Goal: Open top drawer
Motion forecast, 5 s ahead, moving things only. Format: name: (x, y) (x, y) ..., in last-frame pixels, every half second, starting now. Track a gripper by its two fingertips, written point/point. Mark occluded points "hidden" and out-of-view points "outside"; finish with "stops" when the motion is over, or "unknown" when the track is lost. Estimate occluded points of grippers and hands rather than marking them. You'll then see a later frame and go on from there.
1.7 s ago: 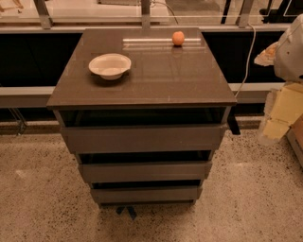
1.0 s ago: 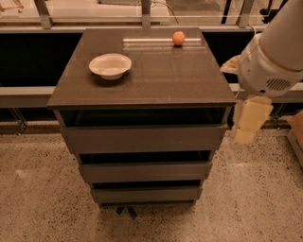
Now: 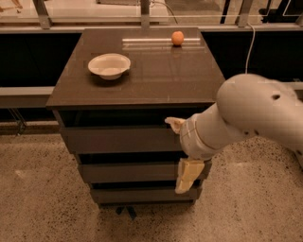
robot gripper: (166, 120)/(179, 191) (165, 115)/(177, 186) (161, 115)/(174, 184) (157, 120)/(172, 183) (155, 122)/(171, 180) (154, 120)/(169, 174) (151, 114)/(165, 164) (147, 115)/(158, 154) (143, 116)/(152, 152) (138, 124)/(146, 158) (136, 127)/(143, 157)

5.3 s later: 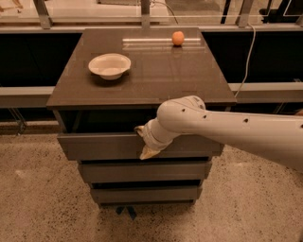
grey top drawer: (143, 136) (143, 136) (143, 136) (143, 136) (143, 136) (143, 138) (143, 142) stops
robot gripper: (136, 129)/(142, 158) (135, 129)/(148, 169) (135, 125)/(151, 173) (135, 123)/(151, 172) (136, 128)/(149, 171) (136, 135)/(143, 164) (135, 142)/(143, 167) (136, 139)/(145, 172) (136, 128)/(151, 180) (138, 132)/(151, 179) (146, 144)/(152, 174)

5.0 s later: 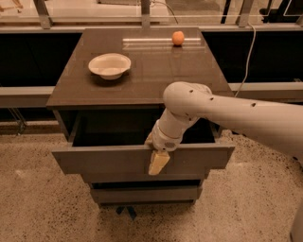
grey top drawer: (143, 143) (143, 146) (143, 150) stops
robot gripper: (146, 144)/(152, 174) (146, 152)/(150, 169) (143, 156)/(150, 178) (142, 155)/(152, 184) (142, 148)/(152, 179) (142, 141)/(152, 174) (144, 143)/(151, 161) (153, 145)/(157, 152) (157, 147)/(160, 150) (154, 151)/(157, 154) (151, 154)/(154, 157)

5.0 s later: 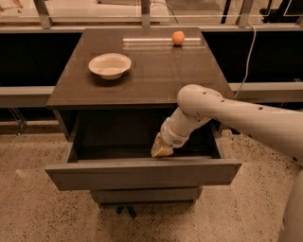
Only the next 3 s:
grey top drawer: (143, 151) (143, 151) (143, 154) (143, 158) (143, 162) (143, 166) (143, 166)
robot gripper: (151, 154)/(154, 157) (149, 157)/(152, 160) (146, 163)/(150, 166) (143, 170)/(147, 174) (140, 177)/(144, 181) (141, 182)/(146, 185) (148, 176)/(152, 181)

